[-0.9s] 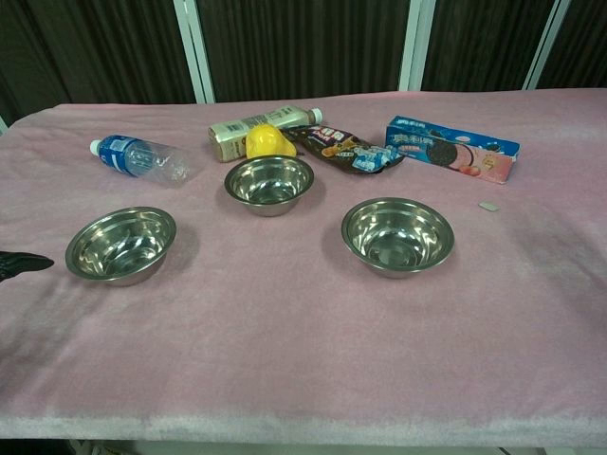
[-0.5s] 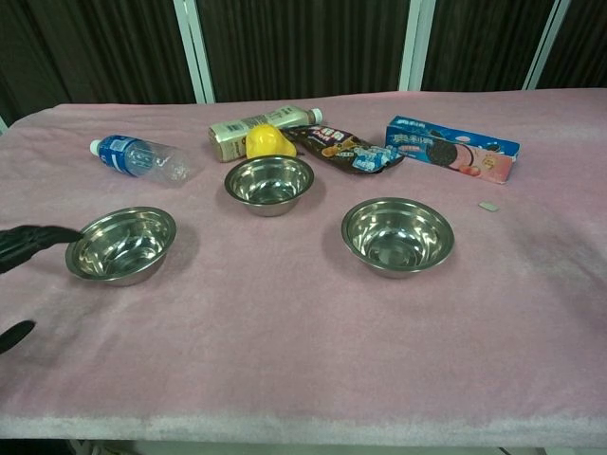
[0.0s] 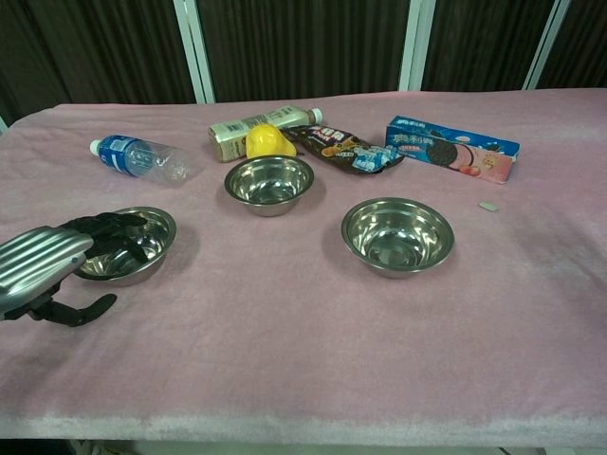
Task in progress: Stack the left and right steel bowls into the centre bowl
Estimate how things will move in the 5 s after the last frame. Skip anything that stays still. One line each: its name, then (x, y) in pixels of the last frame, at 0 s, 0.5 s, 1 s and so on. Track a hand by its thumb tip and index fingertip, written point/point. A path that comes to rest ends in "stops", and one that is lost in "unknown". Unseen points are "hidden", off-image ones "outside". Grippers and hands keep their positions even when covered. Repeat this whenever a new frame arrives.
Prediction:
steel bowl: (121, 246) (152, 220) (224, 135) (267, 181) stops
steel bowl: (397, 237) (397, 237) (397, 237) (397, 237) (397, 237) (397, 237) (396, 237) (417, 228) (429, 177) (335, 141) (277, 158)
left robot hand: (116, 297)/(146, 261) (124, 237)/(126, 223) (204, 155)/(208, 138) (245, 199)/(253, 186) (190, 203)/(204, 142) (56, 218)/(69, 130) (13, 228)/(27, 139) (7, 228)/(21, 139) (0, 227)/(9, 139) outside outside
right robot hand: outside outside outside outside outside (524, 253)/(471, 195) (458, 270)/(430, 231) (410, 263)/(410, 246) (403, 196)/(412, 185) (302, 157)/(309, 146) (240, 178)/(241, 166)

